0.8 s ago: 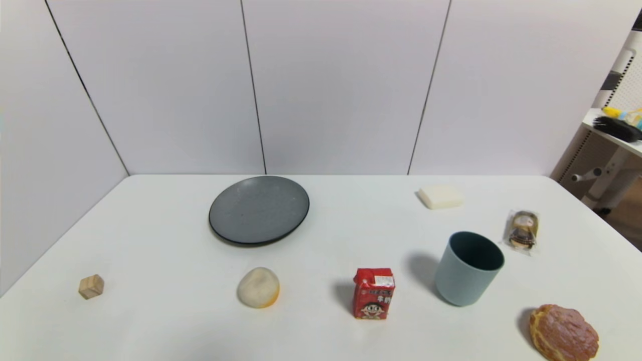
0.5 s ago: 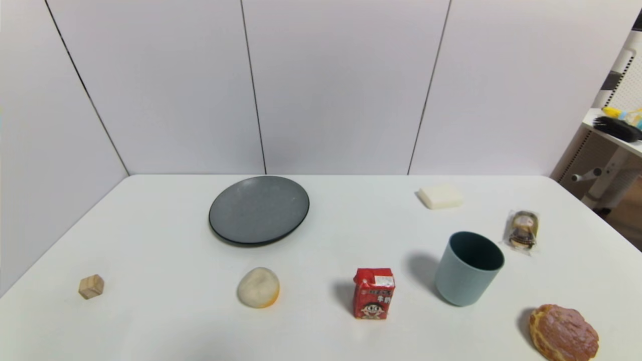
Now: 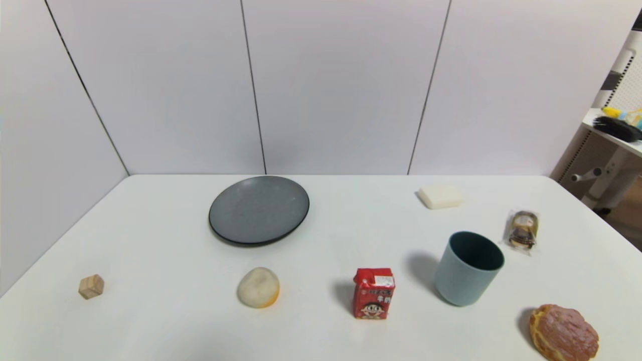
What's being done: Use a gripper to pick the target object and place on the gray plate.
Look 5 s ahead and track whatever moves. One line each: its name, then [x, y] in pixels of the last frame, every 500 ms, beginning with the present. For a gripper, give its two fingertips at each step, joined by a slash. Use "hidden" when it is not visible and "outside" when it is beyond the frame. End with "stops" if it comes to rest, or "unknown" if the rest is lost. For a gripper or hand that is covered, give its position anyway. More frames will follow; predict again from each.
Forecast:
blue-gray plastic cup: [468, 268] [468, 268] [468, 268] [468, 268] [468, 268] [468, 268] [468, 268] [467, 269] [465, 259] [435, 211] [378, 170]
black robot gripper: outside outside outside [461, 225]/[495, 202] [459, 235]/[490, 209] [454, 255]/[482, 222] [449, 274]/[474, 236] [449, 275]/[472, 241] [449, 261]/[470, 233] [421, 210]/[442, 184] [365, 169]/[386, 145]

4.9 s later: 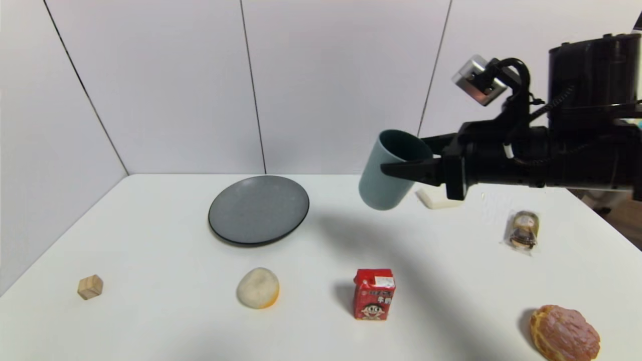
blue-gray plastic cup: [394, 169] [334, 172] [273, 174] [257, 180] [248, 187] [245, 190] stops
black robot gripper: [381, 167]/[402, 143] [320, 172]/[340, 149] [258, 176]/[278, 155] [248, 171]/[271, 148] [246, 165]/[273, 140] [264, 98]/[296, 82] [363, 16]/[392, 17] [537, 14]/[548, 26] outside outside outside

